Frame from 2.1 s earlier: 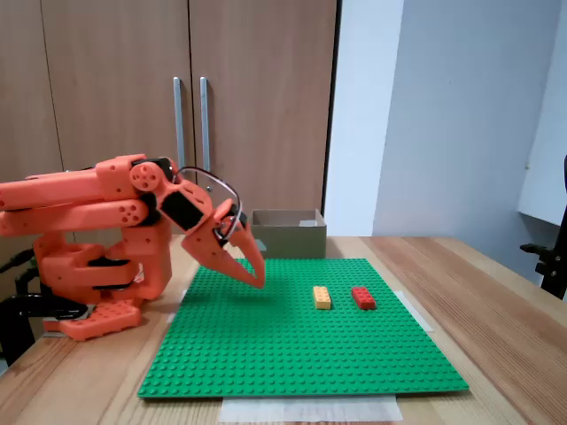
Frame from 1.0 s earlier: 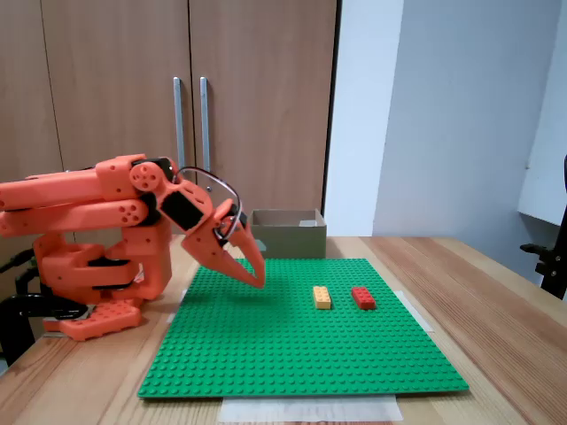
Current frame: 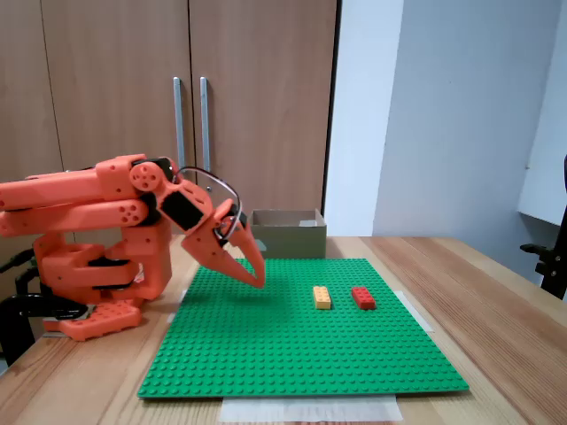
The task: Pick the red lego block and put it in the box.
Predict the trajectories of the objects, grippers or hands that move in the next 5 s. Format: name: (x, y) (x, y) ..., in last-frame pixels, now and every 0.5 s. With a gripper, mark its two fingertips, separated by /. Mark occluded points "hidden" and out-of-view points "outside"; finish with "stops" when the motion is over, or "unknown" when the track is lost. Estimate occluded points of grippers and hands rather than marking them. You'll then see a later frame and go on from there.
gripper: (262, 290)/(262, 290) (262, 290)/(262, 290) (262, 290)/(262, 290) (262, 290)/(262, 290) (262, 290)/(262, 290) (263, 290)/(263, 290) (258, 285)/(264, 282) (268, 265)/(287, 256) (289, 254)/(317, 243) (314, 256)/(342, 247) (330, 259)/(354, 252)

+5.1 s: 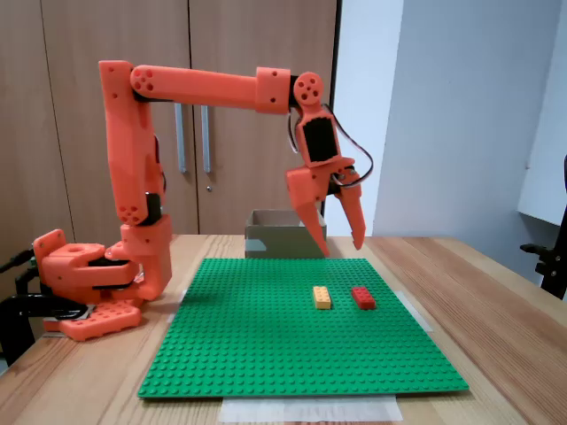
red lego block: (363, 297) (363, 297) (363, 297) (363, 297) (363, 297) (363, 297) (363, 298) (360, 298) (359, 297) (366, 265) (349, 194)
gripper: (333, 259)/(357, 253) (343, 263)/(365, 257) (353, 273)/(375, 268) (352, 289)/(373, 285) (353, 298)/(374, 295) (352, 301)/(373, 297) (352, 304)/(373, 302) (352, 304)/(364, 302) (349, 304)/(359, 303) (364, 270)/(374, 268) (350, 207)/(359, 202)

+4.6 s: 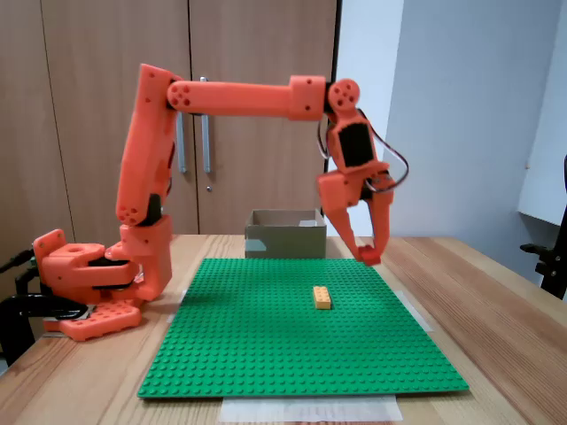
red lego block: (368, 255) (344, 179) (313, 156) (292, 152) (290, 174) (291, 195) hidden hidden hidden hidden hidden
gripper: (365, 261)/(375, 258) (344, 188)/(352, 183) (306, 160)/(312, 155) (288, 153)/(293, 148) (279, 180)/(283, 176) (285, 204)/(290, 200) (284, 222)/(288, 219) (278, 243)/(282, 240) stops

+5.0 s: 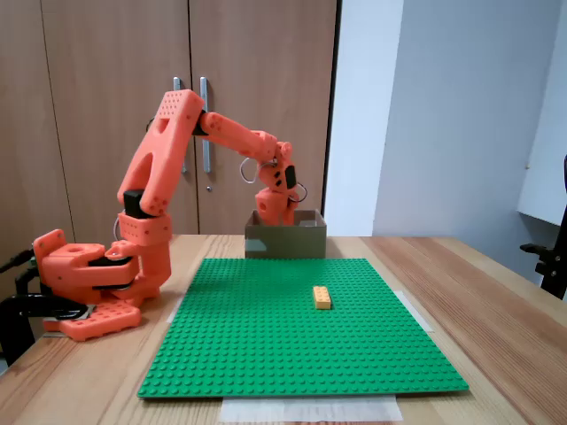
gripper: (279, 245)/(285, 241) (279, 237)/(285, 232) (289, 210)/(294, 205) (301, 173)/(303, 169) (325, 157)/(325, 157) (317, 195)/(317, 195) (287, 250)/(287, 250) (279, 276)/(279, 275) (275, 289)/(275, 289) stops

